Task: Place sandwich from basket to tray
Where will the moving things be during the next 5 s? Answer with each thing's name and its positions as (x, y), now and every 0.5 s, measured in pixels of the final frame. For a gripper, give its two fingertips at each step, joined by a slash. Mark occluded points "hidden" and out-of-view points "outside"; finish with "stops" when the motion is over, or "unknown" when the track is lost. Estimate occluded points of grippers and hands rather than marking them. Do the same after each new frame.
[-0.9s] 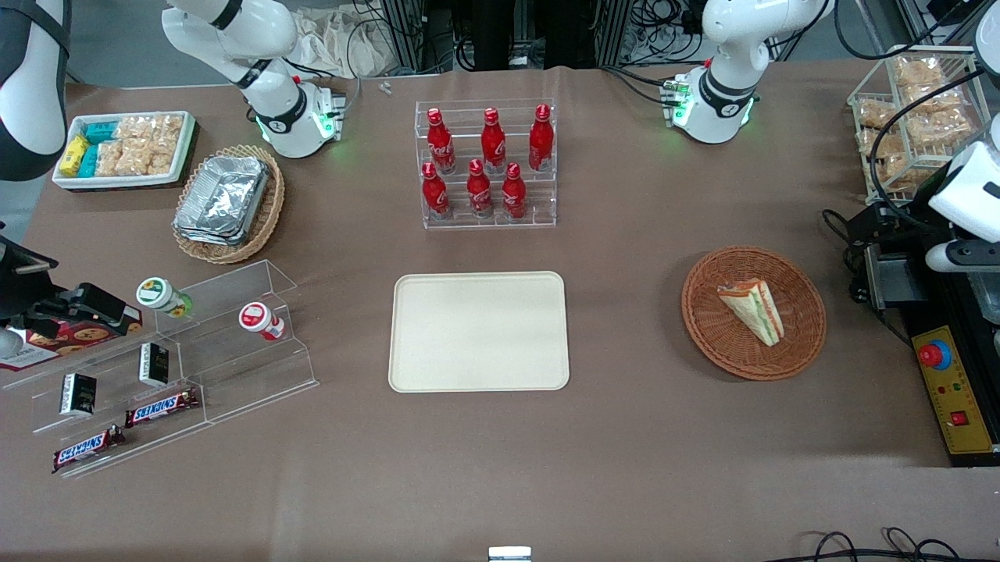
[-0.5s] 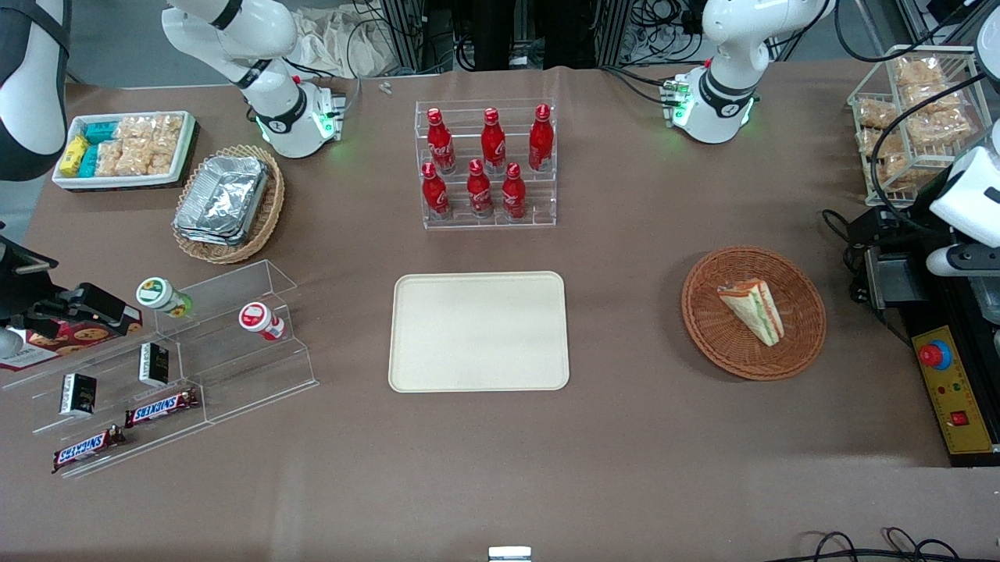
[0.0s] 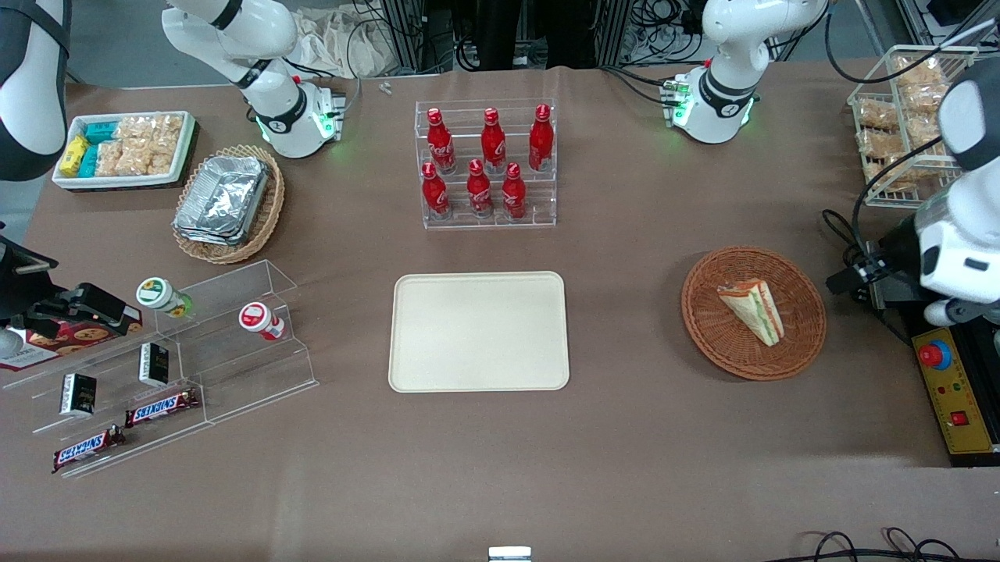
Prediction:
wrapped triangular sandwich: (753, 309) (753, 309) (753, 309) (753, 309) (753, 309) (753, 309) (756, 309) (794, 293) (764, 275) (637, 297) (557, 332)
gripper: (833, 289)/(881, 266) (786, 313)/(819, 285) (768, 311)/(794, 282) (758, 316)/(783, 286) (749, 316)/(772, 287) (739, 313)/(757, 291) (742, 309)/(751, 298) (777, 293)/(783, 287) (790, 251)/(802, 248) (612, 248)/(623, 247) (536, 311)/(546, 311)

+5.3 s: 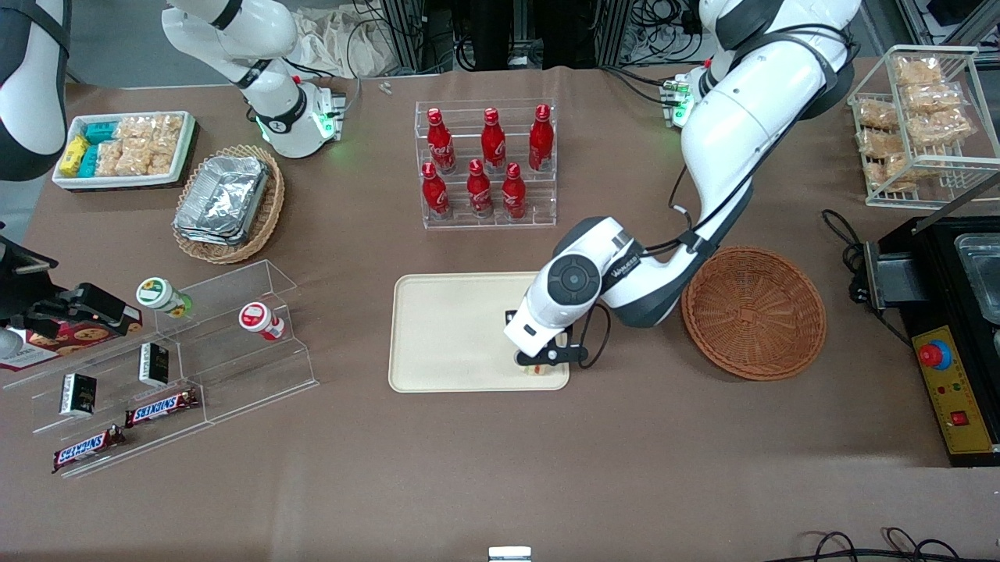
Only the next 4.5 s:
gripper: (529, 325)/(539, 325) (539, 334)/(548, 333) (530, 333)/(549, 330) (520, 339)/(560, 331) (531, 333)/(575, 321) (588, 336)/(638, 327) (682, 312)/(736, 307) (724, 267)/(777, 262) (732, 253)/(785, 248) (739, 254)/(793, 251)

